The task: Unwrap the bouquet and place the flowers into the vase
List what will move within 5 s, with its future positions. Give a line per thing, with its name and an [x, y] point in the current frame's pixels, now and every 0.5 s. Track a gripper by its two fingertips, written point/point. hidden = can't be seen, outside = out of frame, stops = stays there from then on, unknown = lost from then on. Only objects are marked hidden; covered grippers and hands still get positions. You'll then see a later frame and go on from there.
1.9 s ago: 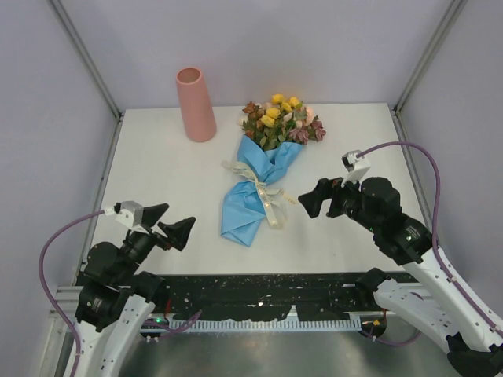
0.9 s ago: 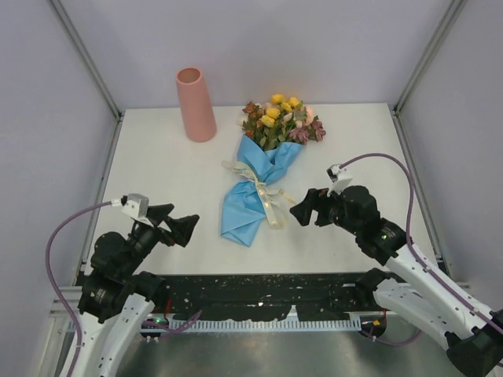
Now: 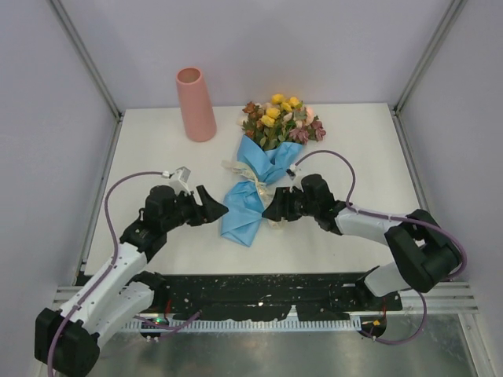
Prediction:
robot's left gripper: [213, 211]/[227, 208] [248, 215]/[261, 214] [271, 214]/[284, 213] [267, 217]/[282, 216] [269, 221]/[284, 220] [260, 226]/[269, 226] [251, 230]/[260, 229] [249, 231]/[258, 230] [242, 217]/[260, 216] [213, 170]/[229, 165] [218, 180]/[229, 168]
robot's right gripper: [263, 214]/[274, 213] [290, 190]/[303, 191] [308, 186]/[322, 189] [311, 186]/[325, 188] [312, 186]/[326, 188] [291, 188]/[305, 189] [274, 184]/[284, 192] [269, 184]/[276, 197] [277, 186]/[278, 186] [284, 194]/[284, 195] [287, 192]/[287, 192]

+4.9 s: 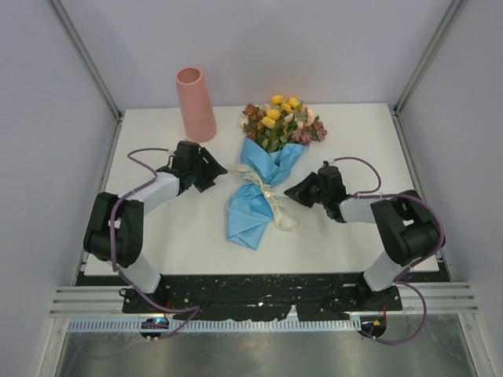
cream ribbon: [267, 194] [269, 195] [270, 195] [274, 191] [275, 186] [271, 184] [260, 182] [253, 179] [252, 186] stops
robot's left gripper: [214, 182]/[226, 171] [230, 175]/[236, 160] [238, 171]/[241, 160] [239, 164]/[239, 164] [225, 154]/[225, 153] [204, 152]/[204, 152] [157, 150]/[157, 150] [117, 142]/[117, 142] [133, 166]/[147, 153] [203, 197]/[215, 193] [226, 224]/[234, 220]
robot's right gripper: [286, 192]/[286, 193] [288, 192]/[288, 192] [288, 192]/[289, 193] [294, 192]/[294, 192] [319, 180]/[319, 180] [355, 177]/[356, 177] [376, 179]/[376, 179] [391, 170]/[391, 171] [353, 156]/[366, 168] [276, 170]/[288, 166] [251, 184]/[261, 178]

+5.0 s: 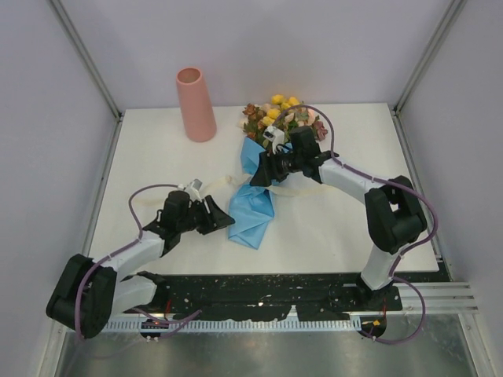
robot's left gripper: [226, 224]/[233, 220] [235, 230]/[239, 228] [236, 231]/[240, 229] [238, 231]/[242, 230] [240, 231]/[244, 230] [242, 232]/[246, 230] stops
robot's right gripper: [251, 183]/[261, 178] [251, 183]/[263, 176] [251, 188]/[265, 180] [249, 193]/[260, 188] [250, 190]/[259, 188] [249, 192]/[260, 189] [249, 183]/[255, 185] [254, 168]/[254, 173] [260, 179]/[264, 180] [257, 193]/[268, 189] [250, 177]/[261, 173]

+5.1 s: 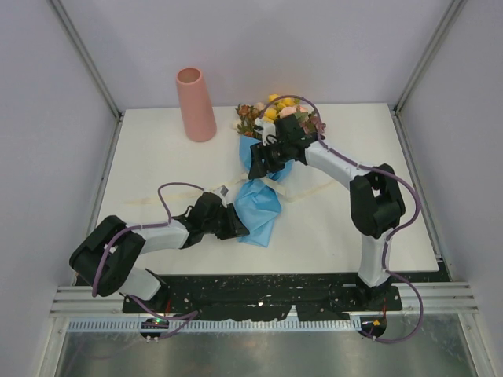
cream ribbon: [251, 185] [251, 185] [251, 185] [251, 186] [251, 186] [253, 186] [256, 183] [260, 180] [265, 167] [270, 145] [295, 113]
robot's right gripper: [250, 178]/[261, 174] [252, 188]/[265, 182] [252, 182]/[264, 176] [253, 196]/[264, 191] [249, 191]/[256, 190] [252, 181]/[256, 182] [249, 163]/[251, 165] [252, 164]/[253, 164] [253, 125]/[253, 125] [276, 55]/[276, 55] [331, 5]/[331, 5]

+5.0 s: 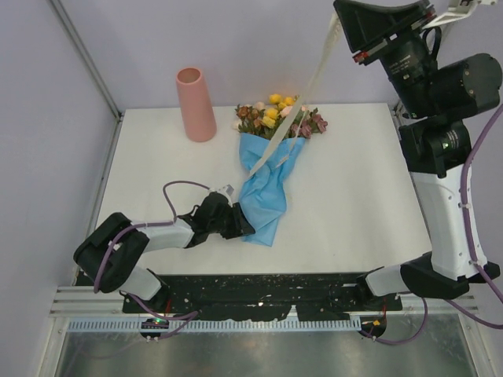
cream ribbon: [297, 110] [331, 118] [364, 127] [382, 135] [373, 142] [363, 149] [362, 148] [362, 148] [362, 147] [362, 140] [363, 134]
robot's left gripper: [247, 232]/[254, 230] [243, 231]/[251, 229] [244, 232]/[251, 230] [249, 238]/[257, 237] [249, 237]/[257, 236] [250, 233]/[258, 232] [249, 230]/[257, 229] [241, 232]/[249, 230] [236, 229]/[245, 228] [235, 215]/[248, 216] [256, 200]/[274, 207]
robot's right gripper: outside outside outside outside outside [368, 98]/[383, 110] [356, 163]/[367, 176] [351, 182]/[358, 192] [356, 178]/[361, 186] [362, 164]/[362, 164] [356, 134]/[357, 137]

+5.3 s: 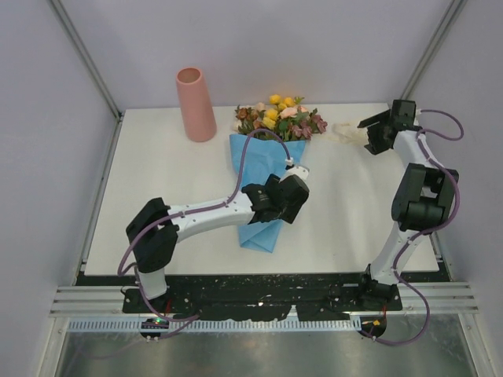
blue wrapping paper: [266, 187] [266, 187] [267, 188] [258, 193] [247, 196] [241, 196] [238, 196] [238, 197] [246, 200] [251, 201] [253, 202]
robot's left gripper: [271, 200]/[290, 210] [270, 207]/[285, 216] [266, 215]/[266, 215] [214, 227]/[214, 227] [186, 232]/[198, 225] [199, 205]/[212, 200] [187, 225]/[197, 217] [184, 228]/[194, 218] [181, 229]/[191, 220] [181, 228]/[192, 219] [197, 220]/[207, 212]
robot's right gripper: [359, 129]/[366, 146] [345, 149]/[355, 164] [337, 160]/[349, 171] [308, 180]/[322, 186] [279, 191]/[297, 192] [248, 212]/[269, 204] [240, 220]/[261, 211] [242, 216]/[263, 207] [311, 202]/[332, 205] [326, 191]/[350, 201] [278, 192]/[293, 192]

